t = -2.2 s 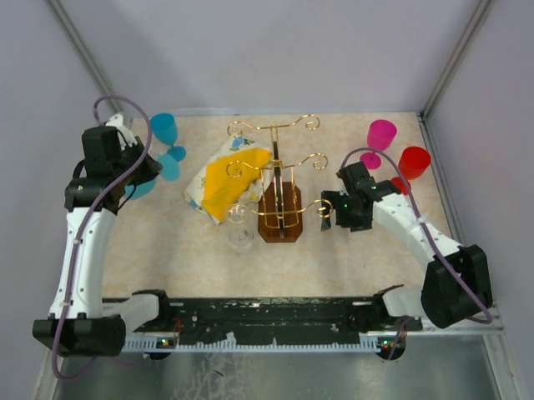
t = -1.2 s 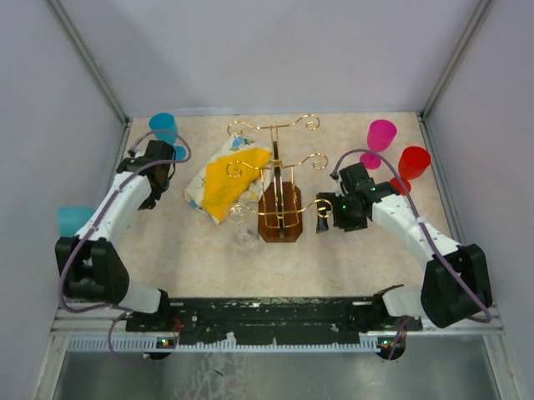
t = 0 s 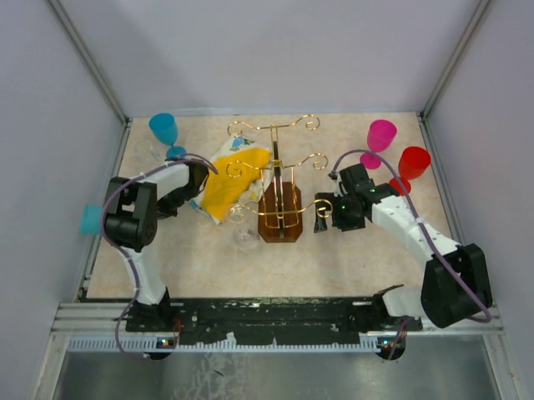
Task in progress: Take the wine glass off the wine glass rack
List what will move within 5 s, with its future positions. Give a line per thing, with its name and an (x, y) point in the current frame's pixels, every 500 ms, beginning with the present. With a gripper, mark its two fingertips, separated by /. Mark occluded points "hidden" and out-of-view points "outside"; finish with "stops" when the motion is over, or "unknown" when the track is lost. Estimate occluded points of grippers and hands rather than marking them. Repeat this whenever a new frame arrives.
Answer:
blue plastic goblet: (108, 220) (115, 217) (128, 213) (143, 209) (157, 211) stops
yellow and floral cloth: (229, 178) (231, 178) (232, 178) (234, 178) (234, 178) (234, 178) (239, 177) (242, 176) (240, 176) (235, 175) (234, 175)
robot's left gripper: (145, 220)/(145, 220) (151, 223)/(151, 223) (163, 222)/(163, 222) (173, 223)/(173, 223) (176, 223)/(180, 225) (181, 223)/(192, 225) (200, 218)/(213, 217) (204, 217)/(219, 215) (197, 213)/(214, 211) (184, 207)/(202, 203) (183, 201)/(200, 195)
robot's right gripper: (315, 230)/(341, 229) (323, 230)/(351, 228) (337, 225)/(369, 226) (350, 208)/(384, 210) (352, 202)/(387, 204) (350, 202)/(385, 204) (351, 199)/(384, 200) (345, 195)/(373, 194) (343, 194)/(373, 194) (321, 198)/(342, 197) (270, 220)/(287, 215)

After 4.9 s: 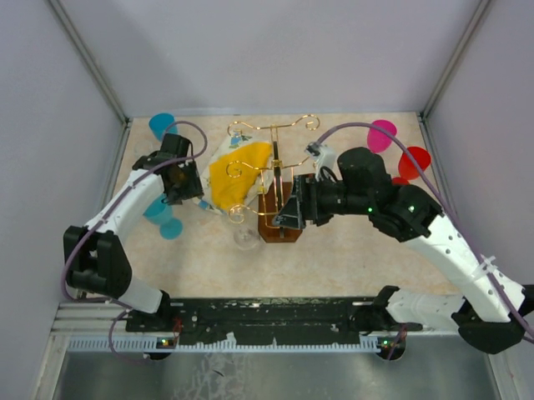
clear wine glass: (244, 228) (240, 228) (238, 229) (243, 228) (241, 227) (243, 221) (236, 220) (236, 218) (232, 212) (242, 228) (252, 245)
robot's left gripper: (183, 202)/(200, 197) (183, 195)/(200, 189) (183, 185)/(200, 179) (183, 181)/(200, 173) (184, 178)/(200, 171) (184, 173)/(200, 165) (184, 172)/(200, 165) (183, 172)/(199, 164) (184, 173)/(199, 165) (182, 172)/(197, 165) (177, 168)/(191, 160)
robot's right gripper: (274, 220)/(291, 215) (256, 218)/(269, 216) (247, 219)/(259, 219) (240, 217)/(251, 217) (239, 216)/(244, 216) (239, 216)/(240, 216) (232, 214)/(233, 215) (237, 209)/(237, 209) (234, 203)/(235, 204) (253, 199)/(254, 199) (256, 231)/(256, 231)

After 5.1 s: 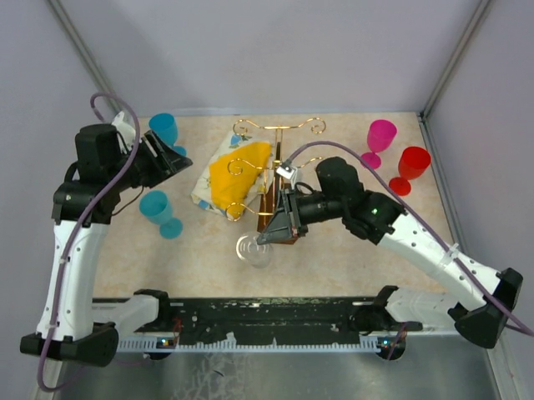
clear wine glass: (255, 250) (263, 222) (257, 189) (243, 173) (238, 167) (236, 168) (229, 177) (222, 183) (220, 181) (201, 167) hidden
robot's left gripper: (178, 169)/(190, 160) (190, 169)/(198, 161) (205, 156)/(208, 147) (212, 155)/(214, 142) (218, 159)/(219, 145) (226, 162)/(227, 146) (234, 173)/(235, 156) (236, 173)/(236, 157) (235, 169)/(236, 153) (203, 147)/(211, 135) (161, 136)/(180, 126)
robot's right gripper: (258, 240)/(259, 240) (268, 213)/(268, 213) (260, 204)/(260, 203) (245, 211)/(245, 210) (238, 205)/(239, 204) (231, 211)/(231, 210) (222, 217)/(223, 216) (222, 219)/(222, 218) (224, 231)/(235, 184) (258, 213)/(279, 167) (258, 221)/(279, 178)

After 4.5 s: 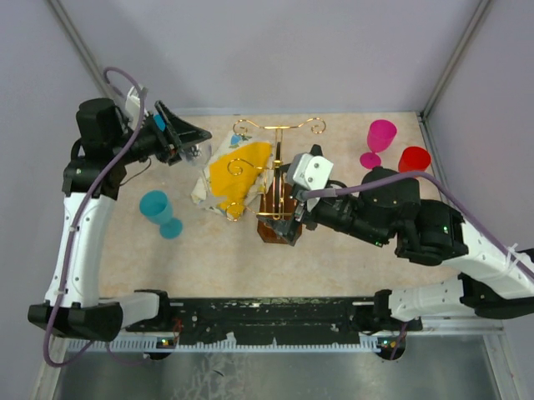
robot's left gripper: (202, 147)/(211, 134) (160, 136)/(179, 126) (114, 135)/(139, 124) (86, 162)/(109, 147) (73, 175)/(93, 157) (85, 187)/(103, 171) (86, 185)/(104, 170) (80, 187)/(98, 171) (88, 188)/(107, 174) (89, 189)/(108, 176) (90, 190)/(111, 176)
robot's right gripper: (258, 213)/(280, 167) (258, 221)/(279, 178) (268, 225)/(289, 183) (268, 232)/(288, 191) (270, 236)/(290, 196) (261, 243)/(279, 204) (266, 240)/(284, 202) (276, 238)/(295, 201) stops

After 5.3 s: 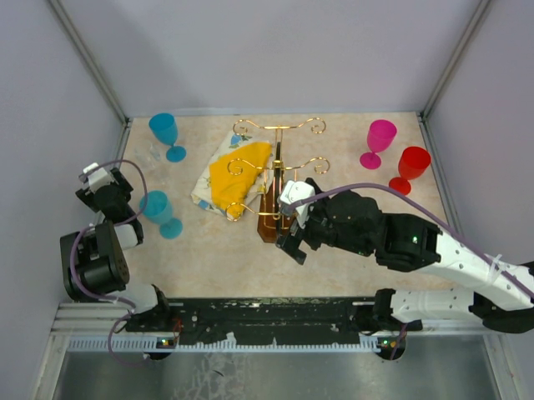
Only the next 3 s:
robot's left gripper: (91, 190)/(112, 177) (92, 190)/(115, 176) (98, 189)/(122, 176) (91, 183)/(116, 170) (78, 169)/(102, 155) (90, 137)/(113, 125) (160, 139)/(186, 131)
robot's right gripper: (276, 239)/(294, 202) (276, 240)/(294, 203) (275, 240)/(292, 203) (274, 241)/(291, 203) (275, 239)/(293, 203) (262, 180)/(292, 159) (314, 118)/(347, 121)

